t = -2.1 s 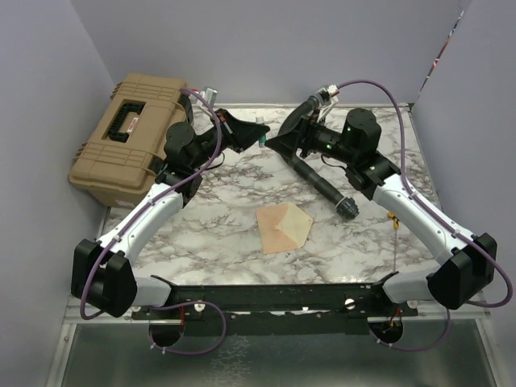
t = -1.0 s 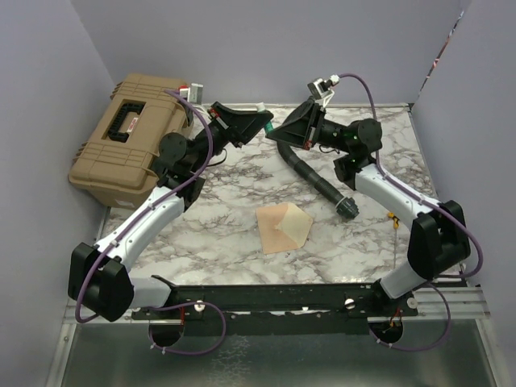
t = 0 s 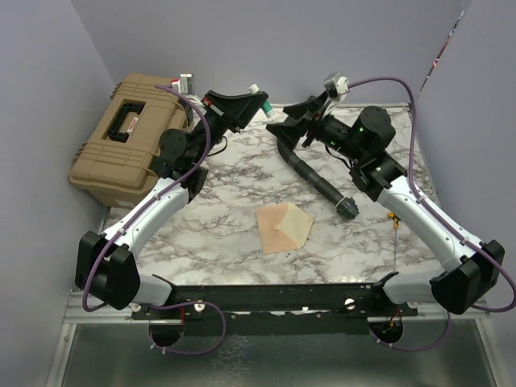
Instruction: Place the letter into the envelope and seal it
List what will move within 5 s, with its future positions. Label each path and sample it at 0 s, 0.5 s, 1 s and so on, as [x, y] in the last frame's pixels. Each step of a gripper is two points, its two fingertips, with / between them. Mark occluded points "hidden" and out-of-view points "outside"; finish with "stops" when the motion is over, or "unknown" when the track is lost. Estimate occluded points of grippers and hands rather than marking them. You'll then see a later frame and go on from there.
green and white glue stick: [262, 102] [265, 102] [266, 103] [267, 105] [269, 109] [266, 114] [262, 119] stops
robot's left gripper: [265, 92]/[265, 92] [269, 94]/[269, 95] [269, 95]/[269, 95] [270, 98]/[270, 98] [271, 102]/[272, 102] [273, 106]/[273, 106] [265, 112]/[265, 112] [264, 112]/[265, 112] [262, 111]/[262, 111] [265, 109]/[266, 109] [259, 107]/[259, 107]
robot's right gripper: [269, 123]/[284, 108] [270, 118]/[283, 105] [265, 122]/[279, 106] [268, 117]/[274, 111] [273, 120]/[274, 119] [274, 125]/[273, 125] [281, 125]/[291, 112] [264, 135]/[274, 123] [263, 127]/[266, 124] [271, 125]/[271, 125] [285, 114]/[284, 114]

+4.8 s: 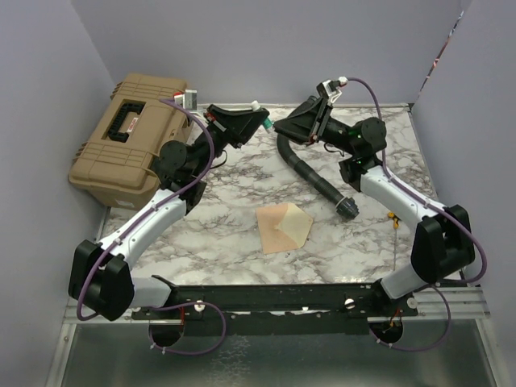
green and white glue stick: [263, 116] [255, 115] [253, 114] [253, 114] [257, 119] [257, 119] [256, 117] [258, 118] [261, 117] [260, 114] [258, 112]
robot's right gripper: [276, 123]/[273, 125] [273, 128]/[283, 115] [258, 127]/[269, 113] [255, 121]/[257, 117] [263, 125]/[263, 124] [266, 126]/[263, 124] [255, 130]/[263, 118] [257, 131]/[257, 130] [260, 133]/[259, 133] [274, 121]/[268, 121] [275, 124]/[282, 108]

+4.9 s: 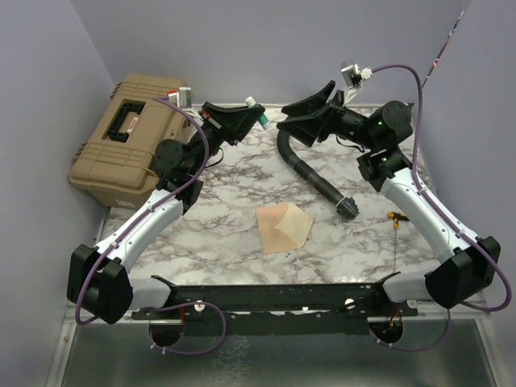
green and white glue stick: [258, 113] [259, 111] [258, 108] [256, 105] [255, 105] [271, 97] [273, 109] [269, 120] [267, 123] [268, 123] [273, 123]
robot's left gripper: [262, 106]/[262, 106] [264, 105]/[264, 105] [260, 100]/[260, 100] [258, 98]/[258, 98] [257, 99]/[257, 98] [244, 107]/[244, 95] [253, 110]/[255, 98] [259, 115]/[259, 108] [261, 120]/[260, 116] [261, 119]/[261, 118] [268, 118]/[268, 117]
robot's right gripper: [278, 123]/[282, 109] [268, 129]/[281, 109] [264, 118]/[279, 99] [261, 116]/[267, 107] [256, 112]/[261, 105] [273, 105]/[275, 103] [282, 108]/[283, 105] [275, 123]/[275, 120] [273, 125]/[273, 122] [275, 134]/[274, 119] [270, 129]/[268, 112]

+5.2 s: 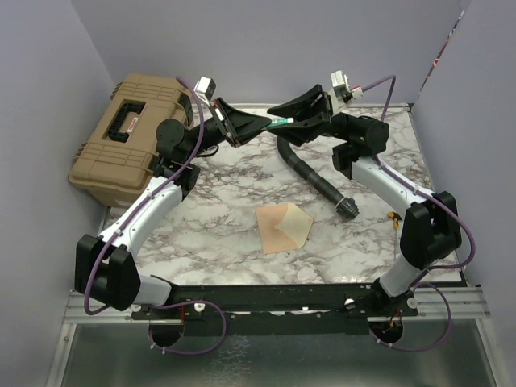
robot's left gripper: [270, 120]/[269, 119] [267, 114]/[266, 113] [267, 115]/[266, 114] [266, 115]/[265, 114] [266, 116]/[265, 115] [265, 115]/[264, 114] [267, 120]/[262, 111] [254, 151]/[262, 142] [249, 193]/[256, 190] [265, 204]/[268, 203] [269, 209]/[269, 209]
robot's right gripper: [270, 127]/[269, 111] [270, 125]/[269, 110] [267, 126]/[266, 110] [265, 123]/[265, 113] [265, 122]/[265, 114] [264, 121]/[264, 115] [265, 121]/[265, 115] [273, 112]/[276, 110] [271, 188]/[274, 187] [278, 206]/[282, 205] [276, 213]/[280, 211]

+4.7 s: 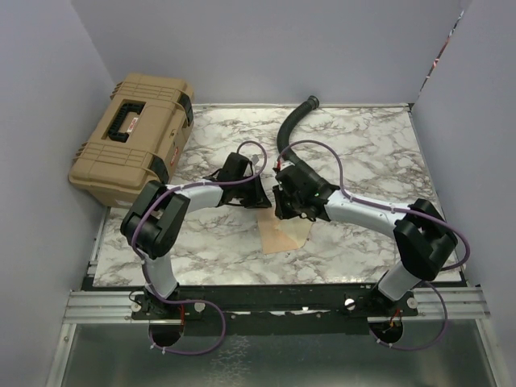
robot's right gripper: [278, 212]/[282, 211] [272, 217]/[275, 215] [271, 223]/[275, 221] [274, 230]/[277, 228] [271, 223]/[275, 221] [275, 225]/[279, 223] [276, 220]/[280, 219] [271, 224]/[275, 223] [274, 228]/[278, 227] [271, 218]/[275, 217] [270, 229]/[274, 227]

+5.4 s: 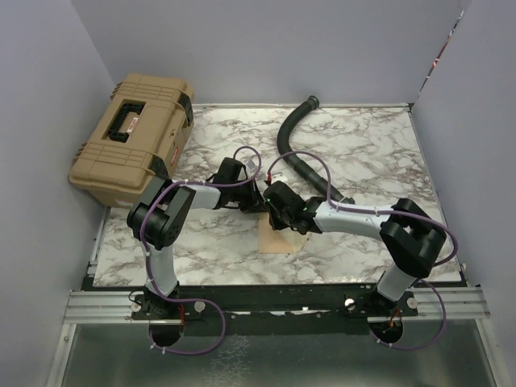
green and white glue stick: hidden hidden [280, 202] [278, 179] [270, 157] [285, 172] [307, 194] [303, 197] stops
robot's left gripper: [268, 210]/[268, 210] [268, 209]/[268, 209] [262, 206]/[271, 202] [250, 172]/[267, 164] [256, 155]/[264, 141] [237, 167]/[253, 155] [246, 192]/[258, 185] [257, 205]/[264, 202] [257, 210]/[264, 207] [257, 210]/[264, 208] [255, 214]/[263, 211]
robot's right gripper: [272, 221]/[276, 219] [270, 212]/[274, 211] [276, 201]/[280, 200] [271, 176]/[273, 175] [263, 156]/[263, 154] [285, 170]/[287, 171] [306, 194]/[308, 197] [300, 191]/[301, 194] [301, 194]/[302, 199] [301, 190]/[302, 195] [299, 196]/[301, 202]

